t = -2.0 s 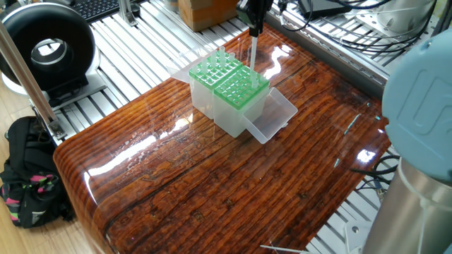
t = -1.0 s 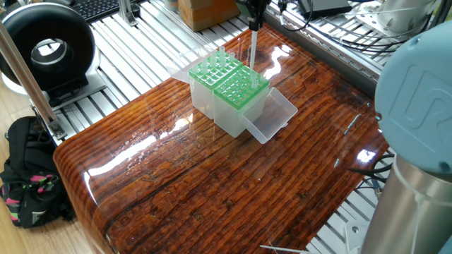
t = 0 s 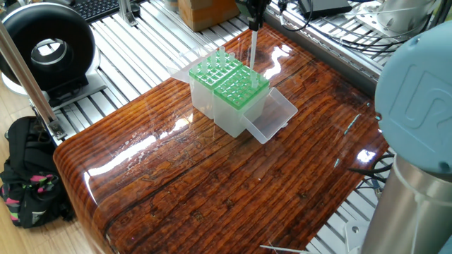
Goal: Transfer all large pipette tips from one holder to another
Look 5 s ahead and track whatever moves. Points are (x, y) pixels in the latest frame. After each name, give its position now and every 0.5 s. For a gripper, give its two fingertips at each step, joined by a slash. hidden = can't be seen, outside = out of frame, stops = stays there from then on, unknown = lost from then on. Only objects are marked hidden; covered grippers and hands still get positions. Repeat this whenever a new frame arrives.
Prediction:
large clear pipette tip: (253, 51) (253, 51) (250, 50) (235, 49) (220, 47) (217, 47) (215, 47) stops
gripper: (230, 6)/(233, 3) (217, 14)/(220, 11) (211, 23)/(214, 20) (212, 28)/(215, 26) (216, 28)/(219, 25) (217, 26)/(220, 23) (216, 26)/(219, 23) (216, 26)/(219, 24) (215, 27)/(217, 25) stops

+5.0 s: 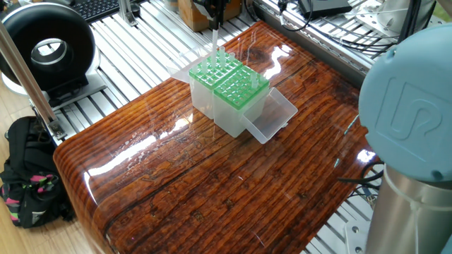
large clear pipette tip: (214, 49) (214, 49) (214, 49) (213, 74) stops
gripper: (213, 32)/(218, 28) (211, 35)/(219, 28) (216, 36)/(223, 29) (229, 47)/(236, 40) (238, 58)/(245, 52) (243, 67)/(250, 60) (242, 72)/(249, 66) (243, 77)/(250, 71) (248, 81)/(255, 75) stops

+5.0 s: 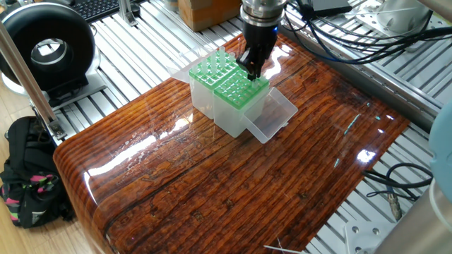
large clear pipette tip: (251, 92) (251, 92) (252, 90) (252, 90) (253, 85) (254, 73) (254, 73) (254, 73) (256, 56) (239, 29) (225, 27)
gripper: (250, 80)/(255, 76) (251, 77)/(254, 74) (252, 73)/(255, 70) (252, 68)/(256, 64) (251, 64)/(255, 60) (252, 56)/(256, 53) (254, 46)/(257, 43) (256, 33)/(259, 30) (254, 20)/(258, 17) (243, 9)/(246, 6) (226, 6)/(229, 3)

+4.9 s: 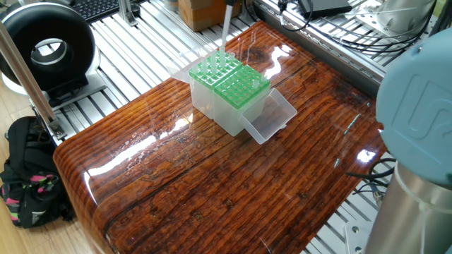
large clear pipette tip: (226, 27) (221, 28) (217, 34) (208, 56) (208, 56) (208, 56) (208, 56) (208, 56) (212, 59) (213, 61) (213, 67)
gripper: (227, 6)/(230, 3) (214, 18)/(217, 15) (209, 35)/(212, 32) (208, 38)/(211, 35) (212, 37)/(214, 34) (214, 40)/(217, 37) (214, 41)/(217, 37) (213, 40)/(215, 36) stops

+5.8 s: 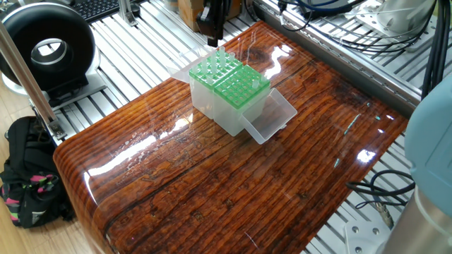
gripper: (212, 47)/(217, 39) (214, 47)/(219, 39) (229, 49)/(233, 42) (245, 62)/(248, 55) (250, 72)/(254, 65) (249, 78)/(254, 70) (251, 84)/(256, 76) (251, 87)/(256, 79) stops

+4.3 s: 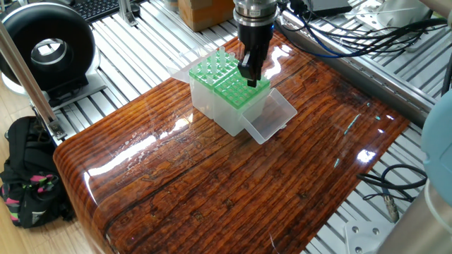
large clear pipette tip: (254, 98) (254, 98) (254, 98) (254, 98) (255, 94) (256, 91) (257, 86) (257, 81) (258, 78) (259, 69) (259, 68)
gripper: (251, 87)/(256, 80) (253, 88)/(257, 81) (254, 88)/(257, 82) (254, 87)/(257, 82) (254, 86)/(257, 82) (255, 82)/(258, 78) (257, 78)/(259, 73) (256, 73)/(259, 69) (257, 66)/(261, 62) (259, 60)/(262, 56) (260, 51)/(263, 47)

